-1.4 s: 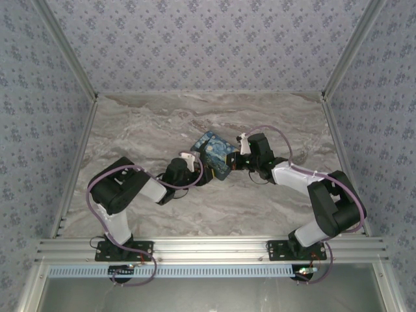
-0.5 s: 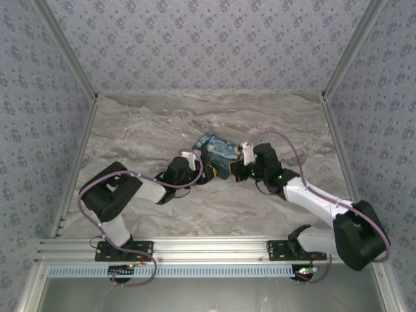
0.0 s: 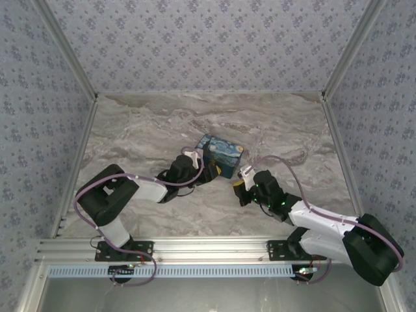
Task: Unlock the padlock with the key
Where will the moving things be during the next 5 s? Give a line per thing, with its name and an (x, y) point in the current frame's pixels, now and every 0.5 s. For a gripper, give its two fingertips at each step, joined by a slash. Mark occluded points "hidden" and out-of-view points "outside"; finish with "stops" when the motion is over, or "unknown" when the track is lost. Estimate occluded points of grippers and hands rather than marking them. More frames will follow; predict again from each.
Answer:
robot's right gripper: (234, 186)/(234, 186) (230, 182)/(231, 181) (230, 179)/(230, 179) (230, 177)/(231, 177) (230, 176)/(230, 176) (229, 177)/(229, 176) (229, 175)/(229, 175) (229, 175)/(229, 174) (228, 173)/(228, 173) stops

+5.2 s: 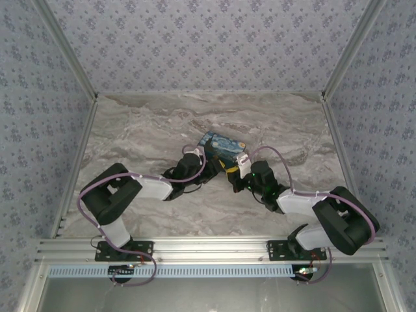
Starry Night tin box: (222, 151) (221, 150) (220, 150) (219, 150) (219, 150) (219, 151) (219, 153) (218, 155) (216, 158) stops
robot's left gripper: (221, 168)/(223, 166) (219, 168)/(222, 165) (219, 166)/(221, 163) (219, 164)/(221, 162) (220, 164)/(222, 161) (221, 165)/(223, 163) (222, 167)/(225, 165) (218, 177)/(224, 172) (200, 179)/(207, 173) (199, 182)/(204, 176) (210, 186)/(213, 180)
robot's right gripper: (226, 171)/(227, 171) (225, 171)/(225, 170) (224, 169)/(224, 169) (224, 167)/(225, 167) (225, 167)/(226, 167) (226, 167)/(226, 167) (226, 169)/(226, 168) (224, 176)/(224, 176) (220, 184)/(221, 184) stops

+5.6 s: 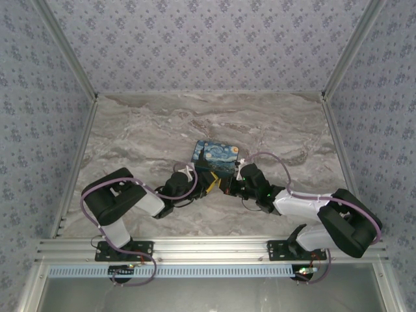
robot's left gripper: (215, 182)/(217, 177) (217, 180)/(218, 177) (217, 179)/(218, 177) (215, 180)/(216, 179) (210, 176)/(210, 176) stops
robot's right gripper: (219, 183)/(219, 183) (219, 182)/(219, 182) (220, 181)/(221, 182) (230, 179)/(238, 179) (220, 191)/(228, 183) (223, 188)/(228, 180) (219, 185)/(224, 178) (215, 179)/(218, 176) (215, 178)/(216, 175) (215, 176)/(216, 173) (216, 179)/(220, 173)

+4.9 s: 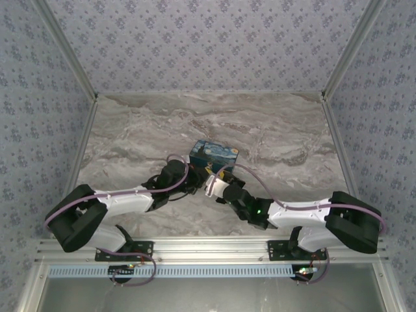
robot's left gripper: (210, 174)/(210, 174) (210, 174)/(210, 173) (210, 174)/(210, 173) (209, 174)/(210, 173) (210, 171)/(211, 171) (212, 172)/(212, 171) (212, 175)/(213, 175) (211, 184)/(212, 184) (215, 184)/(215, 183) stops
robot's right gripper: (217, 179)/(221, 173) (215, 181)/(218, 176) (213, 178)/(216, 175) (214, 177)/(214, 176) (215, 175)/(215, 174) (216, 176)/(217, 175) (224, 183)/(229, 178) (236, 181)/(245, 176) (229, 194)/(236, 187) (223, 193)/(229, 186) (221, 188)/(225, 183)

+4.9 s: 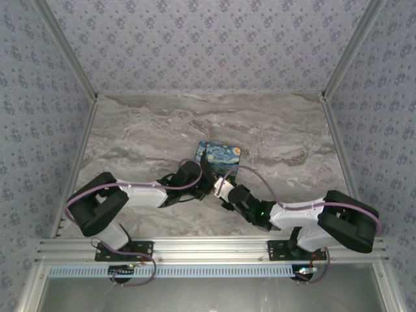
small blue padlock: hidden hidden hidden (218, 176) (220, 176) (223, 174) (228, 173) (233, 172) (238, 172) (235, 174) (233, 175)
small silver key: hidden hidden hidden hidden hidden (228, 179) (231, 179) (237, 178) (243, 176) (241, 178) hidden
robot's left gripper: (218, 184)/(218, 183) (218, 183)/(219, 183) (218, 182)/(218, 181) (207, 184)/(214, 177) (173, 172)/(184, 158) (187, 158)/(202, 149) (195, 162)/(205, 156) (199, 171)/(209, 165) (198, 173)/(208, 167) (195, 174)/(205, 168) (194, 174)/(204, 168)
robot's right gripper: (221, 188)/(226, 183) (221, 186)/(224, 183) (221, 185)/(221, 184) (224, 183)/(224, 183) (224, 184)/(224, 183) (225, 183)/(226, 183) (231, 180)/(232, 180) (238, 179)/(239, 179) (241, 178)/(242, 178) (244, 179)/(249, 181) (236, 175)/(245, 176)

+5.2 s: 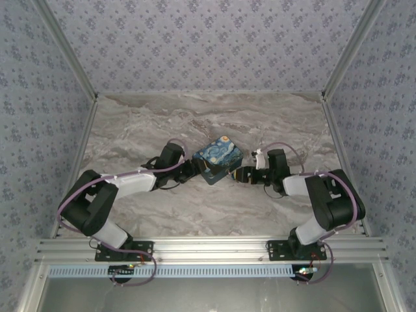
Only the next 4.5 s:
small blue padlock: (232, 174) (229, 176) (227, 178) (225, 180) (224, 181) (223, 181) (222, 182) (221, 182) (223, 183) (228, 180)
robot's right gripper: (234, 174)/(242, 174) (227, 175)/(233, 174) (227, 177)/(229, 177) (230, 176)/(235, 176) (222, 176)/(228, 175) (222, 175)/(226, 175) (223, 176)/(226, 176) (224, 177)/(225, 177) (225, 176)/(225, 176) (231, 171)/(232, 171)

